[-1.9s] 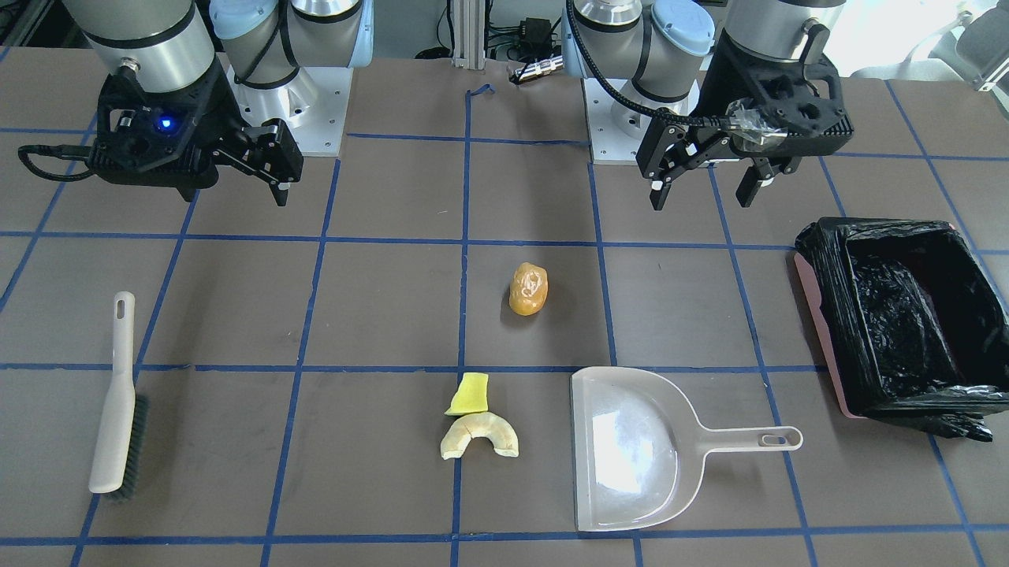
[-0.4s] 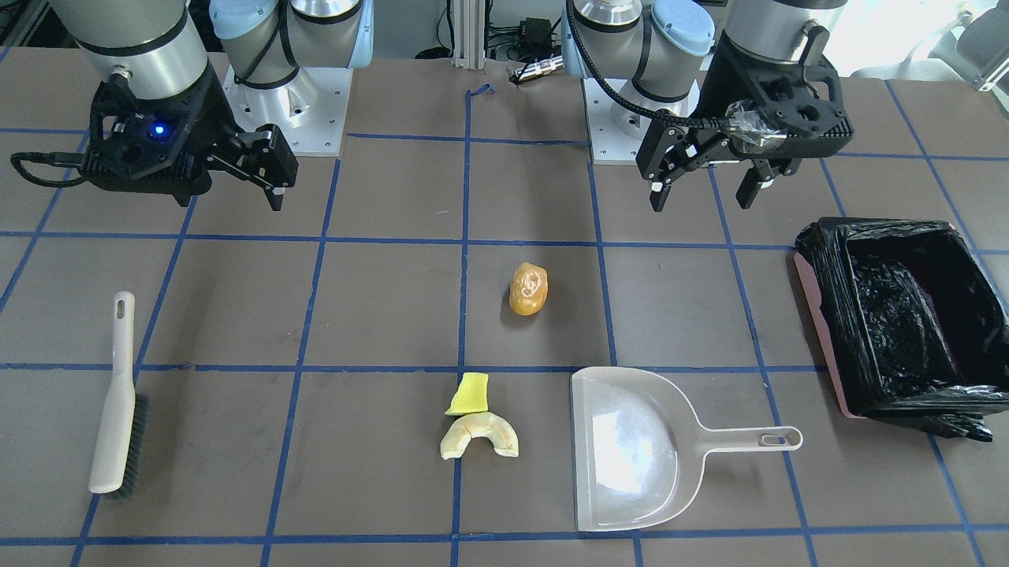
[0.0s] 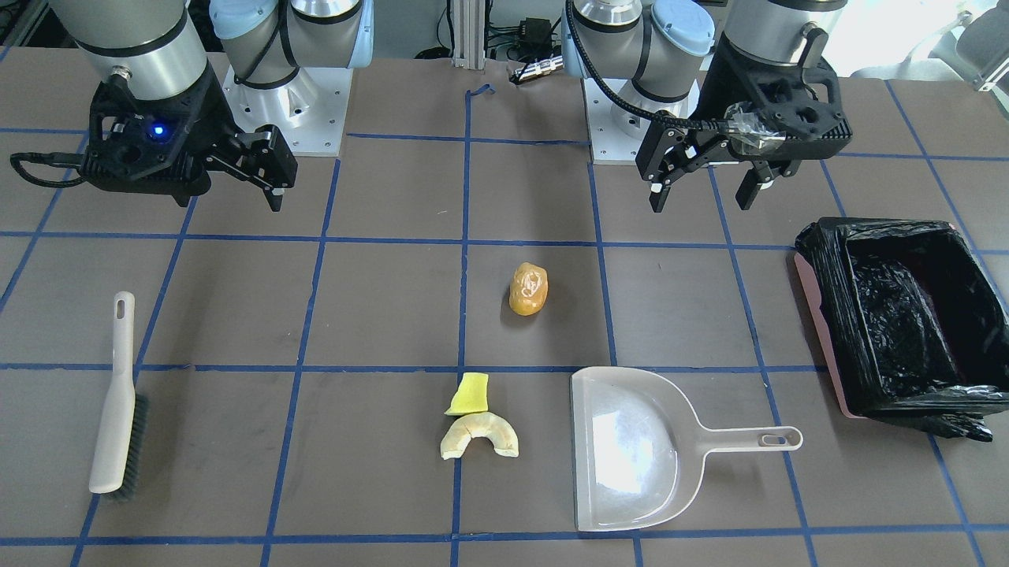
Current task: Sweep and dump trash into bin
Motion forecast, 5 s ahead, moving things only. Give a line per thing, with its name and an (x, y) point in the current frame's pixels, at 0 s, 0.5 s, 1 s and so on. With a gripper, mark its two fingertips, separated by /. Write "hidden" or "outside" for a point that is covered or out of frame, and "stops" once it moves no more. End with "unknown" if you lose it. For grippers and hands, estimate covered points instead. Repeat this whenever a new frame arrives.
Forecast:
white hand brush: (117, 406) (117, 406) (117, 406) (117, 406) (117, 406) (117, 406) (117, 406) (117, 406) (115, 407) (111, 409) (145, 411)
robot's left gripper: (736, 206)/(656, 208) (740, 212)/(658, 210) (756, 258)/(680, 221) (764, 340)/(727, 279) (778, 422)/(764, 359) (784, 467)/(770, 404) (775, 472)/(762, 412) (766, 473)/(756, 422) (759, 460)/(755, 438) stops
robot's right gripper: (277, 206)/(193, 202) (277, 207)/(194, 203) (277, 208)/(194, 203) (259, 215)/(177, 208) (216, 255)/(138, 245) (181, 302)/(112, 296) (159, 319)/(89, 327) (153, 330)/(92, 341) (146, 332)/(106, 339) (136, 336)/(117, 339) (169, 335)/(149, 336)

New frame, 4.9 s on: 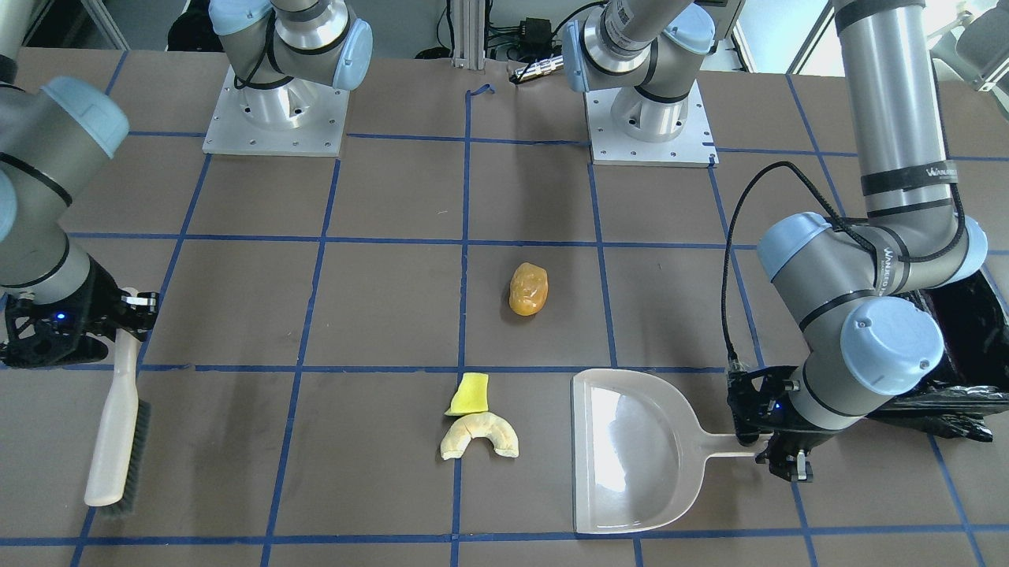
white hand brush: (118, 413) (225, 408) (332, 403) (396, 403) (447, 405) (496, 407) (544, 408) (576, 398) (537, 373) (510, 343) (500, 312)
pale plastic dustpan: (653, 450) (651, 450) (650, 450) (650, 450) (650, 450) (650, 450) (650, 450) (650, 450) (652, 443) (647, 405) (637, 351)
yellow sponge piece: (468, 394) (468, 394) (468, 394) (480, 394) (496, 394) (539, 396) (606, 401) (624, 405) (628, 400) (625, 365) (619, 317)
cream curved peel piece: (479, 433) (479, 433) (479, 433) (491, 434) (507, 436) (538, 439) (582, 445) (614, 447) (622, 440) (618, 403) (612, 351)
robot's left gripper: (760, 461)/(755, 439) (758, 460)/(753, 438) (757, 460)/(752, 438) (757, 460)/(752, 438) (756, 461)/(752, 438) (757, 461)/(752, 438) (757, 461)/(752, 439) (757, 461)/(752, 439) (759, 460)/(754, 437) (756, 407)/(753, 386) (726, 321)/(725, 303)
robot's right gripper: (146, 336)/(125, 337) (262, 326)/(243, 326) (359, 321)/(341, 319) (429, 318)/(413, 316) (476, 327)/(460, 324) (523, 339)/(507, 336) (574, 334)/(558, 330) (612, 326)/(596, 322) (583, 302)/(566, 298) (507, 236)/(491, 231) (479, 189)/(464, 185)

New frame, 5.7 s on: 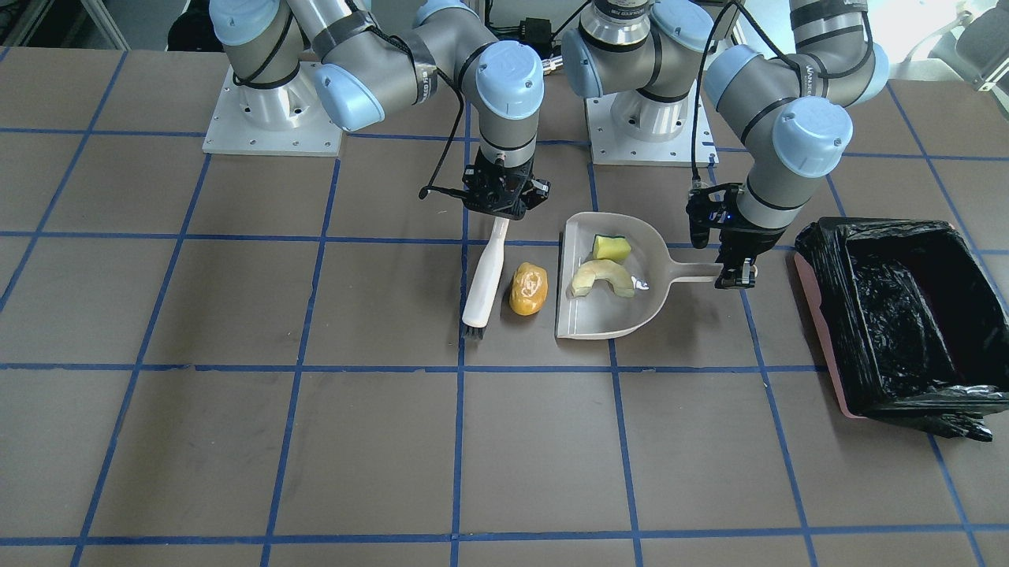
white hand brush: (487, 269) (521, 275) (563, 270) (572, 270) (543, 281) (479, 303) (317, 353) (159, 402) (106, 416) (80, 420) (96, 409)
pale plastic dustpan: (624, 276) (619, 281) (620, 287) (630, 293) (644, 298) (684, 297) (797, 276) (907, 257) (969, 252) (1007, 252) (985, 275)
orange potato-like lump: (528, 288) (553, 300) (588, 316) (616, 330) (630, 337) (670, 337) (783, 319) (894, 302) (947, 302) (944, 310) (870, 325)
yellow sponge piece: (610, 247) (606, 254) (612, 257) (625, 259) (634, 264) (669, 263) (770, 244) (869, 227) (925, 226) (939, 248) (896, 295)
cream curved peel piece: (602, 277) (608, 284) (615, 288) (626, 291) (639, 296) (677, 294) (786, 275) (893, 257) (950, 252) (952, 268) (883, 306)
robot's left gripper: (718, 288)/(717, 272) (710, 296)/(709, 279) (714, 298)/(712, 282) (717, 303)/(716, 286) (719, 304)/(717, 287) (780, 311)/(776, 293) (919, 285)/(910, 267) outside outside outside outside
robot's right gripper: (512, 212)/(498, 209) (542, 222)/(528, 219) (599, 216)/(585, 213) (621, 208)/(607, 204) (589, 223)/(574, 219) (523, 226)/(507, 223) (381, 268)/(363, 264) (202, 327)/(182, 325) (115, 359)/(96, 357) (119, 348)/(101, 346) (134, 338)/(116, 337)

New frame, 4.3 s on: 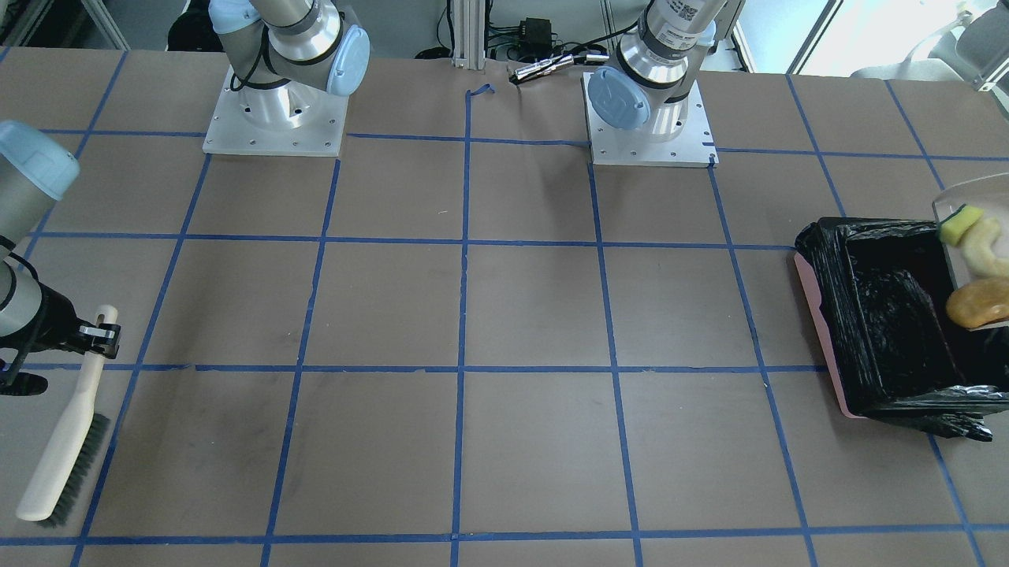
white hand brush: (73, 425) (92, 411) (100, 408) (107, 407) (112, 404) stops
pale plastic dustpan: (1007, 249) (1007, 259) (928, 313) (838, 373) (742, 415) (666, 439) (651, 439) stops
orange potato-like lump: (981, 302) (882, 324) (868, 324) (866, 322) hidden hidden hidden hidden hidden (869, 323) (869, 323)
yellow sponge piece: (960, 225) (904, 287) (894, 295) (890, 296) hidden hidden hidden hidden hidden (884, 296) (884, 296)
cream curved peel piece: (985, 249) (895, 300) (881, 308) (876, 311) hidden hidden hidden hidden hidden (877, 320) (877, 320)
robot's left gripper: outside outside outside outside/(998, 358) (846, 427)/(838, 404) (775, 454)/(770, 432) (757, 456)/(754, 434) (767, 473)/(757, 427) (770, 424)/(736, 365) (761, 279)/(691, 236) (720, 209)/(644, 194)
robot's right gripper: (114, 353)/(96, 351) (130, 339)/(112, 338) (139, 337)/(121, 337) (142, 337)/(125, 336) (148, 335)/(131, 334) (150, 334)/(128, 334) (150, 336)/(113, 334) (126, 330)/(75, 329) (188, 292)/(122, 295) (250, 226)/(182, 231) (271, 203)/(198, 210)

